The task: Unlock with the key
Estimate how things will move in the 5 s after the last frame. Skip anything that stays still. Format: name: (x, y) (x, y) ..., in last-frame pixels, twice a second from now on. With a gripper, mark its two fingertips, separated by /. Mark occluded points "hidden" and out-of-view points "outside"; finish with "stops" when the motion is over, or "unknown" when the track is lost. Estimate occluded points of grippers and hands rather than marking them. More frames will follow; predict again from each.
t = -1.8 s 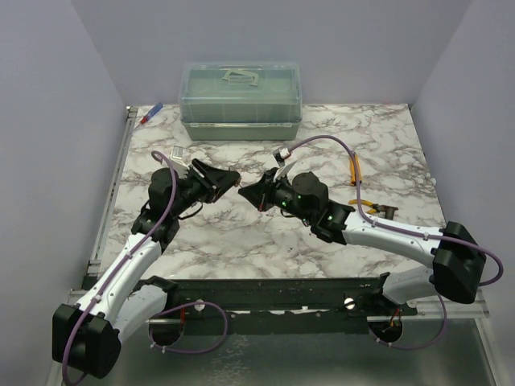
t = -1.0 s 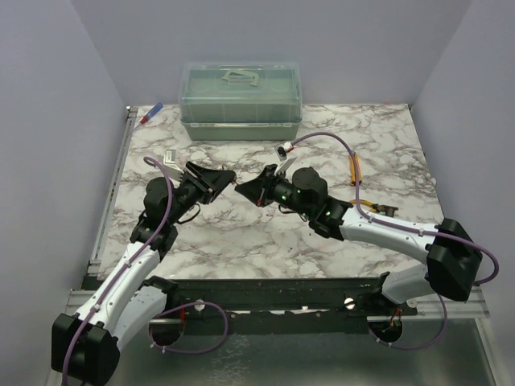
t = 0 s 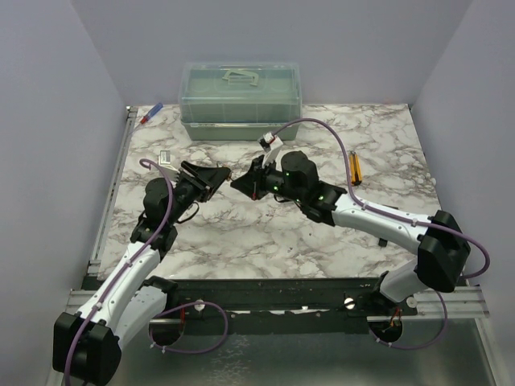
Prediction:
small brass padlock: (226, 173) (227, 172) (230, 179) (227, 203) (230, 214) (235, 216) stops
small silver key: (231, 181) (233, 181) (242, 191) (254, 206) (265, 214) (271, 218) (273, 219) (265, 205) (262, 202) stops
robot's left gripper: (226, 175)/(229, 169) (227, 176)/(229, 168) (228, 181)/(231, 174) (222, 194)/(228, 186) (225, 221)/(233, 215) (230, 219)/(242, 211) (228, 217)/(247, 204) (246, 199)/(256, 189) (261, 200)/(265, 196) (259, 199)/(264, 194) (261, 195)/(261, 195)
robot's right gripper: (233, 181)/(233, 181) (234, 182)/(235, 182) (244, 194)/(244, 194) (255, 213)/(255, 213) (265, 216)/(265, 216) (274, 220)/(275, 220) (275, 219)/(275, 219) (265, 207)/(265, 207) (262, 203)/(262, 203) stops

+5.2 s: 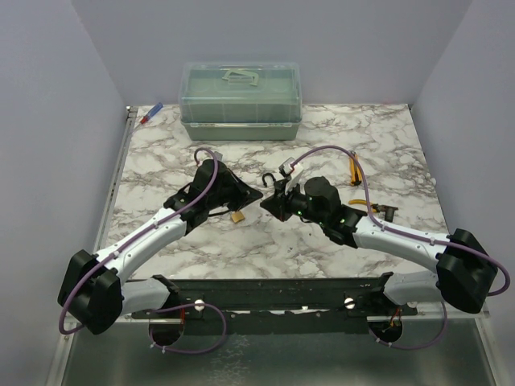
small silver key: (262, 199) (263, 185) (265, 169) (265, 165) (265, 165) (265, 164) (265, 164) (265, 165) (264, 165) (263, 167) (262, 170)
robot's left gripper: (261, 194)/(261, 193) (259, 177)/(259, 177) (264, 161)/(264, 161) (264, 155)/(264, 155) (264, 153)/(264, 153) (264, 153)/(264, 153) (264, 154)/(264, 154) (264, 156)/(264, 156) (264, 155)/(264, 155) (260, 157)/(262, 157) (258, 163)/(261, 164)
robot's right gripper: (260, 204)/(262, 202) (259, 193)/(273, 186) (269, 180)/(274, 175) (268, 174)/(269, 170) (264, 171)/(265, 168) (264, 169)/(264, 167) (264, 169)/(264, 168) (263, 170)/(263, 168) (263, 168)/(263, 168) (263, 169)/(263, 169) (264, 174)/(264, 174)

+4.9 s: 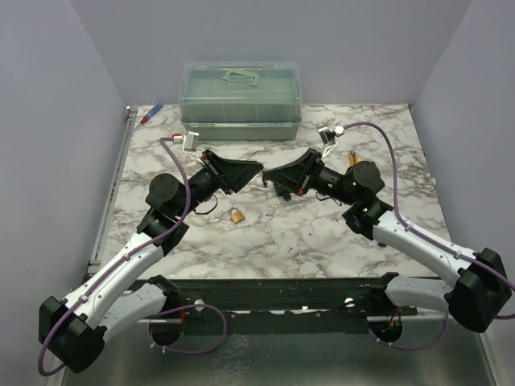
small silver key: (262, 170) (263, 173) (263, 171) (263, 170) (262, 169) (262, 169) (271, 176) (284, 189) (295, 208) (302, 215) (303, 219)
robot's left gripper: (257, 161)/(261, 163) (262, 167)/(263, 167) (261, 163)/(261, 163) (261, 160)/(261, 160) (260, 160)/(260, 160) (260, 160)/(260, 160) (239, 169)/(253, 167) (212, 197)/(238, 185) (205, 210)/(228, 197) (220, 216)/(239, 206) (229, 219)/(245, 211)
robot's right gripper: (264, 173)/(264, 173) (263, 177)/(263, 177) (263, 177)/(264, 174) (263, 175)/(263, 173) (262, 174)/(263, 173) (262, 174)/(262, 174) (273, 176)/(273, 176) (287, 190)/(287, 190) (298, 210)/(298, 210) (305, 218)/(305, 218) (306, 221)/(306, 221)

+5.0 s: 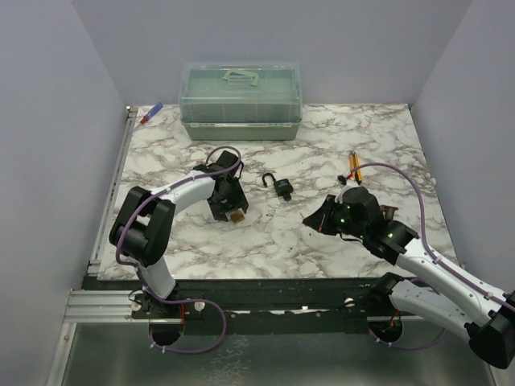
small brass padlock: (237, 216) (237, 216) (237, 216) (237, 216) (238, 207) (246, 198) (253, 195) stops
small silver key: (303, 219) (305, 219) (311, 218) (311, 220) (297, 220) (278, 214) (265, 203) (262, 204) stops
robot's left gripper: (228, 219)/(245, 211) (230, 219)/(245, 212) (231, 218)/(243, 214) (232, 218)/(242, 214) (232, 213)/(242, 209) (240, 200)/(249, 195) (249, 196)/(258, 190) stops
robot's right gripper: (306, 220)/(306, 220) (308, 222)/(308, 222) (313, 221)/(313, 221) (315, 222)/(315, 222) (301, 224)/(301, 224) (283, 219)/(283, 219) (267, 206)/(267, 206) (264, 206)/(264, 206) stops

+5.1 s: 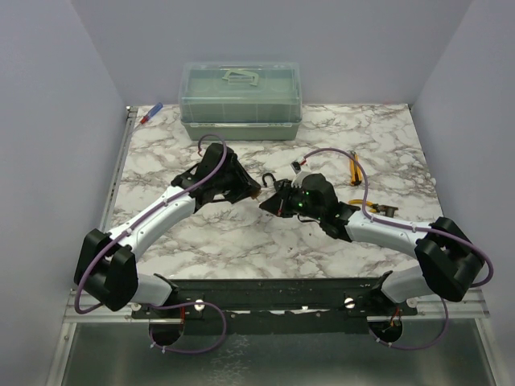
small silver key: (259, 203) (261, 202) (259, 201) (258, 199) (257, 196) stops
robot's right gripper: (261, 206)/(261, 206) (263, 204)/(263, 204) (261, 203)/(261, 203) (261, 202)/(261, 202) (258, 197)/(258, 197) (257, 197)/(257, 197) (256, 192)/(256, 192) (252, 190)/(262, 189) (258, 196)/(264, 195) stops

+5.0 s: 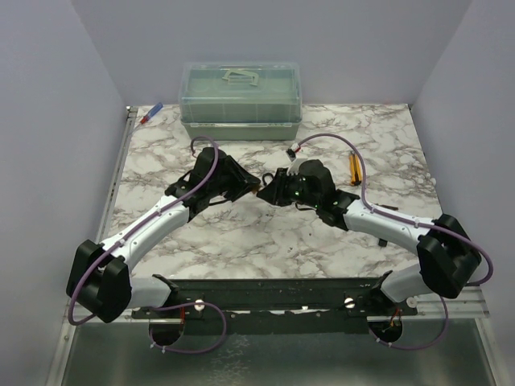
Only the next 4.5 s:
small brass padlock: (254, 187) (253, 187) (253, 183) (253, 180) (252, 177) (250, 174) (248, 171) stops
small silver key: (257, 192) (257, 192) (257, 188) (256, 185) (255, 183) (253, 180) (252, 178) (252, 175) (252, 177) (253, 180)
robot's left gripper: (252, 187)/(259, 180) (251, 188)/(258, 181) (251, 184)/(258, 177) (250, 179)/(257, 173) (250, 176)/(256, 171) (249, 173)/(254, 168) (248, 170)/(252, 166) (247, 168)/(251, 164) (245, 169)/(249, 164) (244, 173)/(248, 166)
robot's right gripper: (258, 194)/(261, 194) (258, 193)/(259, 193) (257, 189)/(257, 189) (255, 185)/(255, 185) (256, 182)/(256, 182) (256, 178)/(256, 178) (254, 176)/(254, 176) (253, 174)/(253, 174) (255, 173)/(255, 173) (259, 187)/(266, 180)

